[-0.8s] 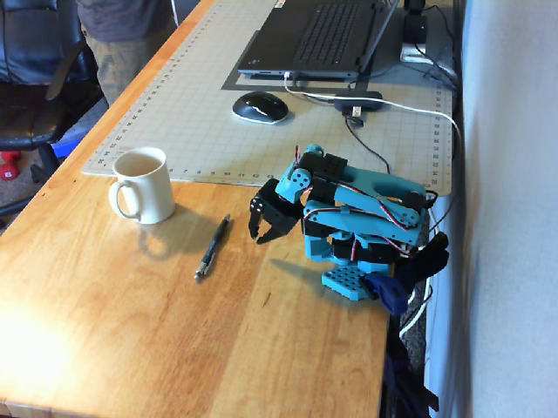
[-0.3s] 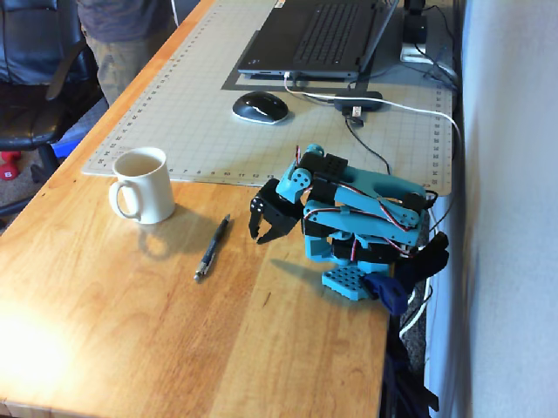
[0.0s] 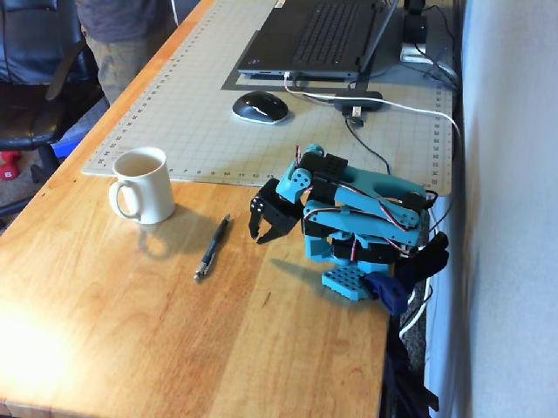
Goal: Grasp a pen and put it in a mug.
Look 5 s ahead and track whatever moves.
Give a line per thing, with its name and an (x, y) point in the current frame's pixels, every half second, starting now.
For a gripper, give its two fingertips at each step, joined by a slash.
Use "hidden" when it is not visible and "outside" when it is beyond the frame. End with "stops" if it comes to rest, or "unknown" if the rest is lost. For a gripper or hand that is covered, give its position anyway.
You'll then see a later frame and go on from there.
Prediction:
black pen: (213, 247) (213, 247) (213, 247) (213, 247) (217, 248) (221, 249) (220, 246) (214, 239) (186, 220) (127, 173) (105, 117)
black robot gripper: (254, 239)/(257, 243) (246, 235)/(251, 239) (210, 228)/(237, 237) (194, 229)/(220, 240) (204, 237)/(223, 244) (215, 244)/(225, 248) (217, 245)/(225, 248) (211, 238)/(218, 242) (183, 219)/(189, 223) (126, 169)/(128, 176) (107, 111)/(103, 121)

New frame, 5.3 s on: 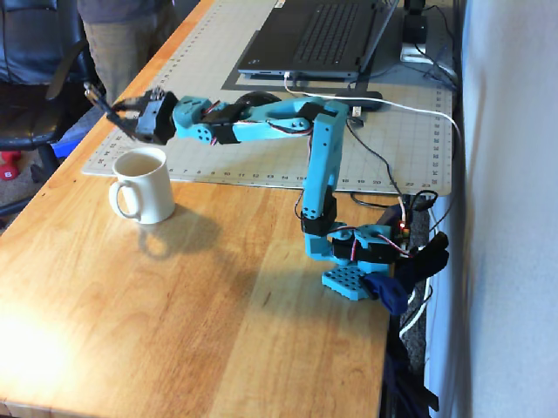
black pen: (112, 114) (113, 128) (119, 138) (129, 173) stops
black robot gripper: (112, 107)/(109, 118) (115, 122)/(110, 132) (121, 131)/(115, 141) (127, 114)/(115, 141) (118, 107)/(113, 120) (146, 146)/(147, 153) (189, 189)/(193, 195) (228, 219)/(231, 224) (235, 230)/(239, 236) (241, 240)/(246, 245) (247, 245)/(252, 250)

